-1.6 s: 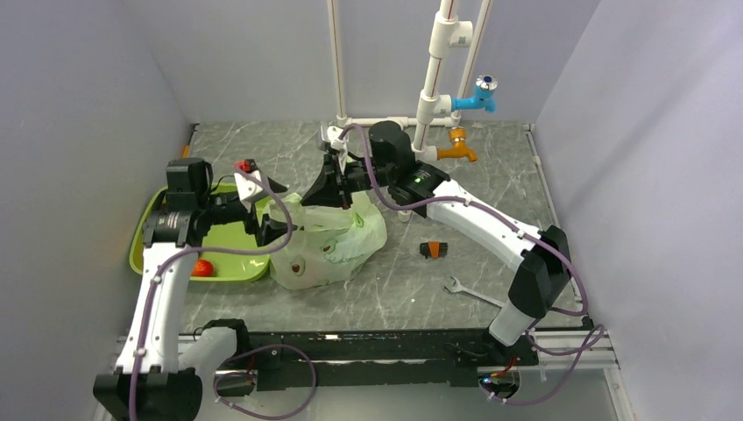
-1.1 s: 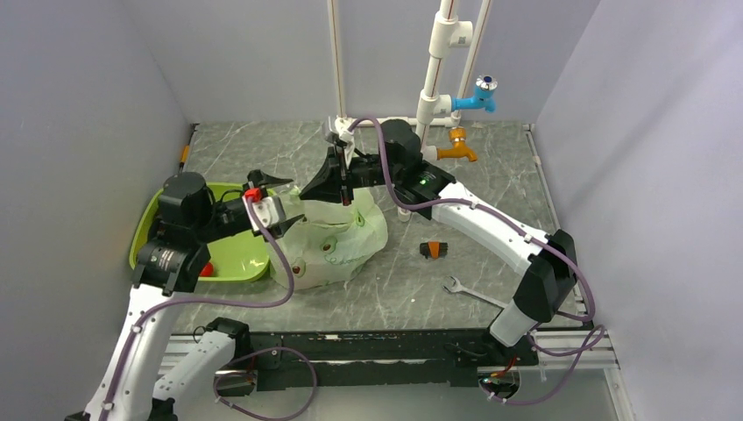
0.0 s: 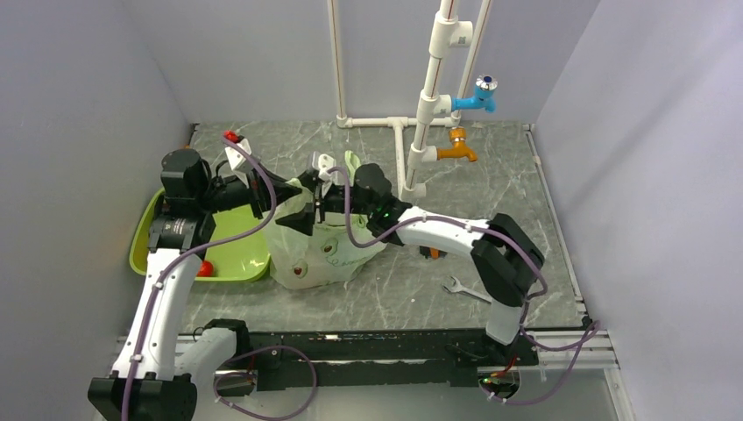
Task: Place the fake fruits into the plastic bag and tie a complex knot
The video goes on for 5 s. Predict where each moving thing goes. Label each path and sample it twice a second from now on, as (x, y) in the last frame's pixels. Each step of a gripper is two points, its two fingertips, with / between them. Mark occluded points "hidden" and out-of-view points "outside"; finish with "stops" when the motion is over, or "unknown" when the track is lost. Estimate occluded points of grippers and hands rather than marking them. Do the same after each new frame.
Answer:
robot's left gripper: (301, 188)/(301, 188) (276, 179)/(276, 179) (266, 183)/(266, 183) (250, 184)/(272, 196) (272, 206)/(289, 208) (276, 207)/(294, 201) (268, 210)/(292, 201) (285, 208)/(285, 208) (286, 205)/(286, 205) (292, 210)/(292, 210) (307, 217)/(307, 217)
robot's right gripper: (275, 221)/(280, 191) (298, 242)/(299, 239) (302, 238)/(302, 238) (308, 249)/(308, 249) (305, 243)/(305, 243) (303, 235)/(303, 234) (305, 232)/(305, 231) (302, 241)/(304, 232) (321, 226)/(328, 186) (372, 227)/(384, 198) (371, 226)/(380, 202)

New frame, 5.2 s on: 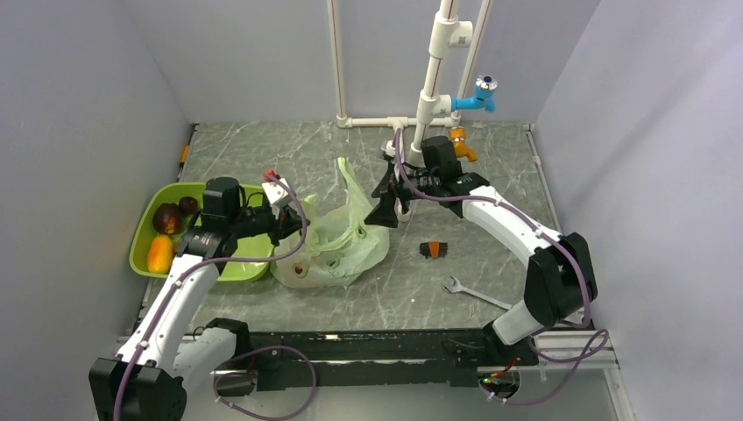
robot's left gripper: (310, 222)/(310, 222) (317, 226)/(317, 226) (335, 237)/(335, 237) (337, 232)/(337, 232) (341, 228)/(340, 237) (299, 177)/(308, 205) (331, 172)/(334, 184) (313, 173)/(313, 173) (316, 211)/(316, 211) (337, 253)/(337, 253) (338, 232)/(338, 232)
robot's right gripper: (365, 220)/(372, 196) (351, 220)/(352, 213) (347, 221)/(348, 220) (345, 242)/(346, 226) (344, 229)/(344, 228) (345, 231)/(345, 230) (346, 234)/(346, 233) (352, 224)/(352, 222) (351, 225)/(351, 224) (350, 220)/(350, 220) (340, 229)/(340, 229)

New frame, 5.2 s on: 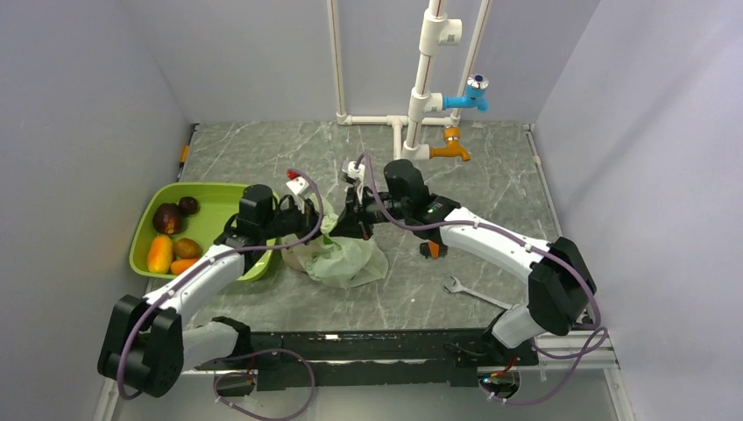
robot's left gripper: (335, 225)/(335, 225) (340, 231)/(340, 231) (341, 232)/(341, 232) (352, 238)/(352, 238) (353, 243)/(353, 243) (354, 242)/(354, 242) (354, 242)/(354, 242) (331, 225)/(333, 237) (310, 230)/(315, 262) (323, 240)/(323, 240) (287, 248)/(287, 248)
robot's right gripper: (328, 233)/(328, 233) (368, 203)/(373, 193) (352, 241)/(360, 222) (322, 244)/(327, 225) (357, 231)/(365, 207) (358, 236)/(361, 227) (352, 239)/(353, 233) (353, 238)/(354, 237) (354, 234)/(354, 234) (356, 233)/(356, 232) (381, 239)/(381, 238)

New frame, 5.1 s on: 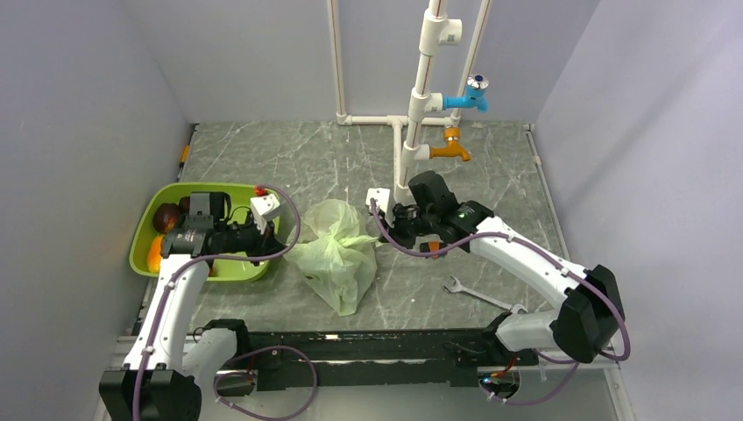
light green plastic bag: (333, 254) (333, 252) (332, 252) (332, 251) (337, 256) (343, 257) (347, 251) (351, 246) (350, 253) (340, 239) (320, 207)
robot's left gripper: (287, 248)/(287, 248) (286, 243)/(286, 243) (287, 240)/(288, 241) (293, 240)/(293, 240) (276, 227)/(276, 227) (277, 251)/(277, 251) (277, 251)/(277, 251) (272, 231)/(272, 231) (270, 251)/(270, 251) (260, 209)/(260, 209) (268, 161)/(268, 161)
robot's right gripper: (380, 239)/(381, 238) (374, 254)/(376, 232) (363, 250)/(363, 244) (366, 241)/(366, 241) (401, 231)/(401, 231) (426, 250)/(426, 250) (436, 249)/(436, 248) (439, 232)/(439, 232) (436, 250)/(436, 249) (414, 212)/(414, 212) (358, 142)/(358, 141)

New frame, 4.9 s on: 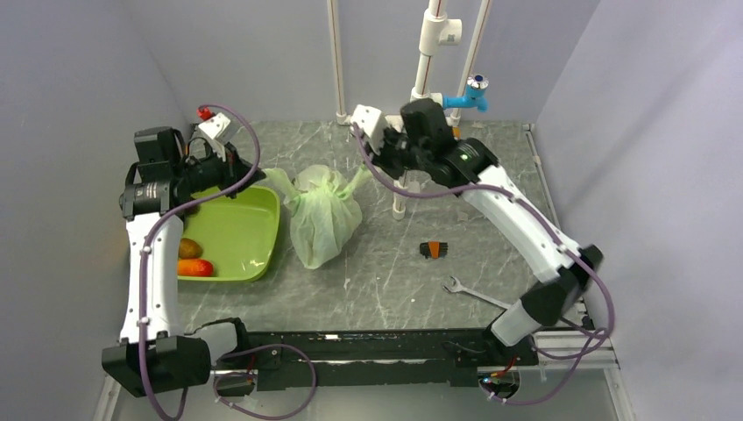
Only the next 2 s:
light green plastic bag: (322, 213) (316, 188) stops
robot's left gripper: (265, 173)/(265, 173) (275, 150)/(275, 150) (258, 156)/(282, 171) (231, 180)/(262, 198) (228, 230)/(260, 245)
robot's right gripper: (372, 162)/(372, 161) (352, 140)/(352, 139) (341, 179)/(357, 148) (360, 231)/(372, 192) (437, 221)/(467, 199)

